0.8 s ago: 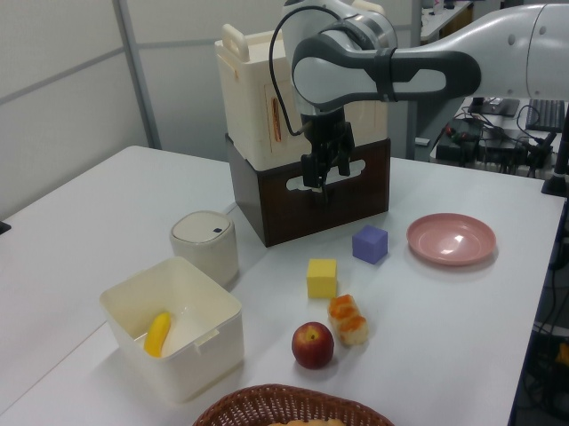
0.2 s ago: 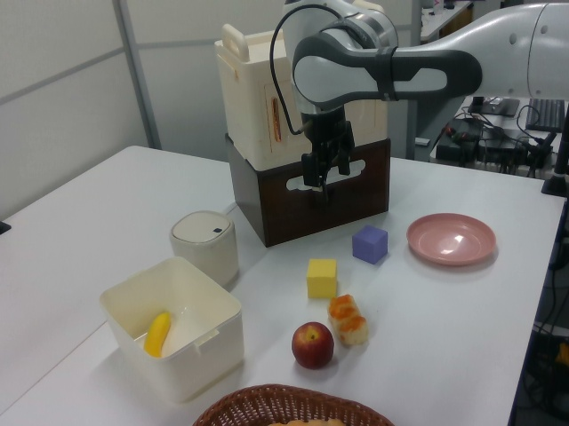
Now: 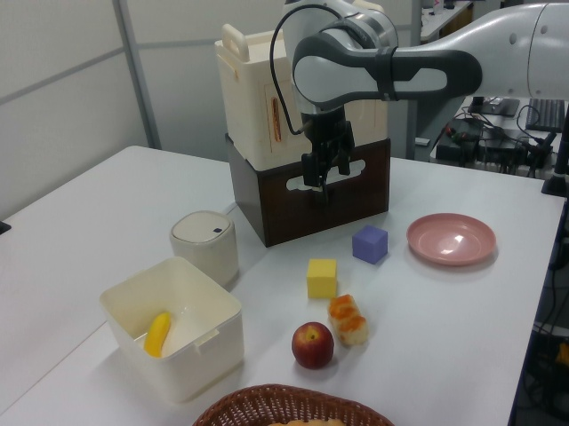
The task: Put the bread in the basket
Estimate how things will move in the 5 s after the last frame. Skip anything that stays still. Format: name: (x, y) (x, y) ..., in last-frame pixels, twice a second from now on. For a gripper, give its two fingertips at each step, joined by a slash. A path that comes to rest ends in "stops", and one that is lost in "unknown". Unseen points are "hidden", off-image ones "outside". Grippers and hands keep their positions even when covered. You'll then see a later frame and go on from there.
bread roll with orange topping: (348, 319) (348, 319) (348, 319) (348, 319) (348, 319) (348, 319) (348, 319) (348, 319) (347, 316) (340, 285) (312, 313)
gripper: (344, 175)/(323, 199) (344, 175)/(323, 199) (342, 177)/(322, 201) (351, 193)/(332, 218) (356, 226)/(340, 251) (357, 262)/(343, 288) (355, 279)/(341, 306) (349, 299)/(342, 312) (345, 302)/(345, 303) (338, 270)/(338, 271) (308, 286)/(308, 287)

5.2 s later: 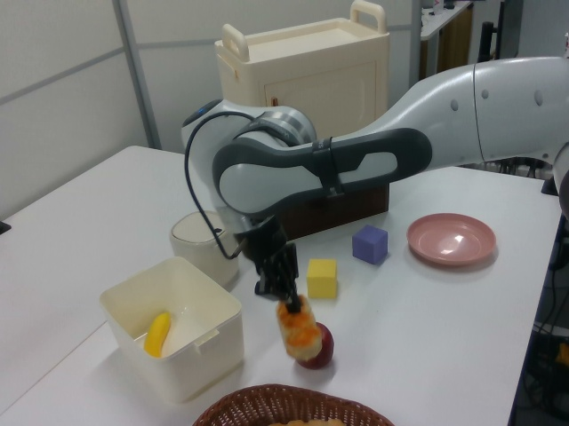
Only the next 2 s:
bread roll with orange topping: (299, 328) (239, 400) (203, 424) stops
gripper: (296, 309)/(295, 310) (284, 340)/(274, 364) (300, 254)/(280, 287) (328, 204)/(308, 231) (333, 186)/(316, 211)

